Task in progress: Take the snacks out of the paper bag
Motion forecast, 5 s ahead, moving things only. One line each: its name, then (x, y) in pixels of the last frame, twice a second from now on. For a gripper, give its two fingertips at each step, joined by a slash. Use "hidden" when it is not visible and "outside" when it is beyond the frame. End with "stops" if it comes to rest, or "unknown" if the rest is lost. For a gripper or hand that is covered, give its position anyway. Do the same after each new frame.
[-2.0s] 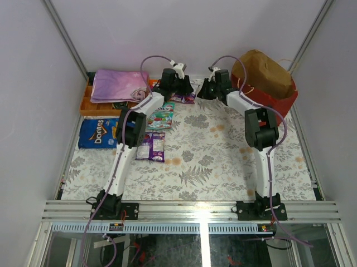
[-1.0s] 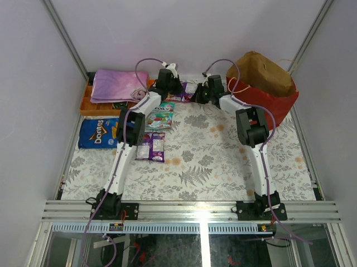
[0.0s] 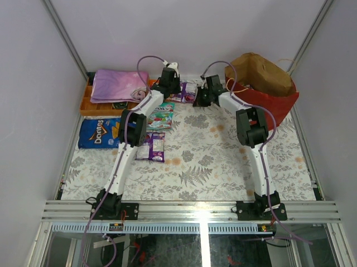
green snack packet: hidden hidden hidden hidden hidden hidden (258, 83) (254, 80) (213, 124) (187, 120) (186, 117)
robot's left gripper: (178, 87)/(178, 87) (173, 81)/(183, 81) (165, 47)/(183, 48) (192, 74)/(209, 77) (196, 76)/(213, 79) (193, 77)/(210, 81) (180, 69)/(197, 72) (171, 67)/(188, 69) (129, 67)/(148, 63) (132, 69)/(150, 65) (173, 98)/(173, 98)
robot's right gripper: (194, 106)/(194, 106) (187, 100)/(198, 99) (227, 33)/(251, 28) (237, 77)/(255, 76) (246, 104)/(264, 105) (254, 116)/(254, 116) (265, 79)/(265, 79) (252, 61)/(252, 61) (204, 123)/(204, 123) (180, 119)/(195, 119) (189, 106)/(192, 106)

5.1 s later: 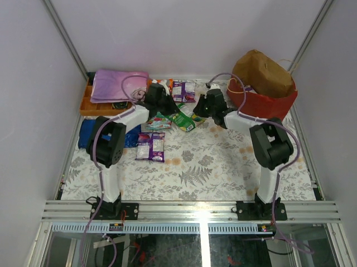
purple snack packet: (249, 91) hidden (249, 91) (249, 91) (249, 91) hidden (249, 91) hidden (242, 94) hidden (252, 61)
robot's left gripper: (180, 110)/(180, 110) (185, 119)/(185, 119) (186, 120)/(186, 120) (181, 127)/(181, 127) (181, 123)/(181, 123) (174, 110)/(184, 107) (173, 110)/(185, 108) (174, 113)/(186, 111) stops
robot's right gripper: (194, 110)/(196, 111) (192, 124)/(194, 124) (191, 135)/(193, 135) (199, 130)/(201, 130) (199, 132)/(202, 132) (216, 66)/(237, 61) (243, 66)/(262, 67) (246, 103)/(263, 103) (249, 116)/(251, 116) (260, 87)/(260, 87) (266, 58)/(266, 58)

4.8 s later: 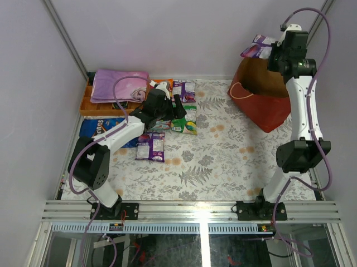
purple snack packet: (261, 48) (239, 82) (215, 129) (202, 150) (200, 151) (199, 151) (197, 152) (197, 151) (196, 151) (190, 150) (180, 152)
robot's left gripper: (174, 114)/(187, 113) (157, 110)/(167, 105) (148, 113)/(159, 107) (147, 120)/(158, 115) (180, 141)/(180, 141) (188, 144)/(188, 144) (183, 141)/(183, 141) (179, 128)/(182, 128) (176, 138)/(182, 137) (171, 138)/(178, 137) (168, 137)/(175, 136)
robot's right gripper: (270, 63)/(270, 63) (229, 78)/(229, 78) (213, 137)/(213, 137) (181, 152)/(194, 147) (199, 143)/(199, 143) (202, 152)/(202, 152) (195, 156)/(195, 156) (205, 135)/(216, 134) (207, 150)/(213, 149) (200, 153)/(202, 153) (189, 154)/(191, 154)

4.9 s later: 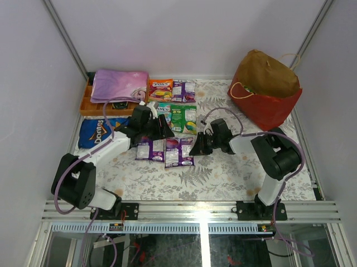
robot's left gripper: (168, 137)/(175, 136) (168, 134)/(175, 132) (193, 89)/(205, 88) (231, 98)/(242, 98) (232, 111)/(232, 111) (226, 94)/(240, 96) (239, 87)/(240, 87) (225, 100)/(232, 100) (219, 83)/(231, 84) (227, 85)/(238, 85) (232, 97)/(232, 97)
robot's right gripper: (190, 154)/(191, 154) (184, 147)/(192, 149) (220, 87)/(238, 87) (244, 75)/(264, 81) (244, 68)/(264, 72) (243, 70)/(262, 74) (244, 69)/(264, 73) (245, 68)/(265, 72) (245, 68)/(266, 71) stops

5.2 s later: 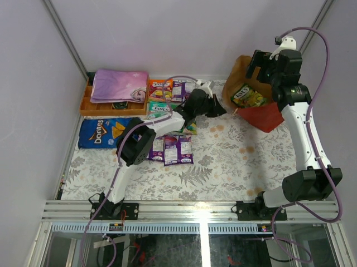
red paper bag: (258, 95) (250, 100) (250, 100) (250, 100) (252, 98) (254, 95) (255, 93) (253, 95) (251, 98) (250, 100) (253, 98)
robot's left gripper: (226, 111)/(226, 111) (221, 131)/(221, 131) stops
robot's right gripper: (247, 67)/(268, 70) (228, 99)/(245, 101) (209, 112)/(228, 109) (226, 102)/(244, 106) (232, 107)/(250, 110) (240, 110)/(256, 112) (243, 107)/(253, 107) (246, 102)/(246, 102) (241, 86)/(245, 86) (229, 107)/(240, 98) (244, 109)/(253, 96)

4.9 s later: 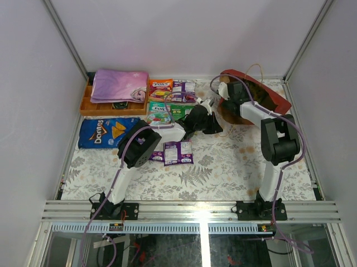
red paper bag: (252, 98) (257, 98) (257, 96) (255, 97) (255, 97) (254, 97) (253, 96) (254, 95) (253, 94) (247, 92) (233, 80)
yellow-green Fox's packet: (254, 96) hidden hidden hidden hidden hidden hidden hidden hidden (230, 80) (230, 91)
robot's right gripper: (241, 108)/(251, 96) (248, 111)/(257, 99) (252, 102)/(255, 99) (250, 93)/(250, 93) (245, 104)/(252, 96) (247, 111)/(257, 99) (252, 107)/(263, 94) (252, 104)/(261, 92) (256, 97)/(256, 97) (245, 87)/(245, 87) (239, 81)/(239, 81)

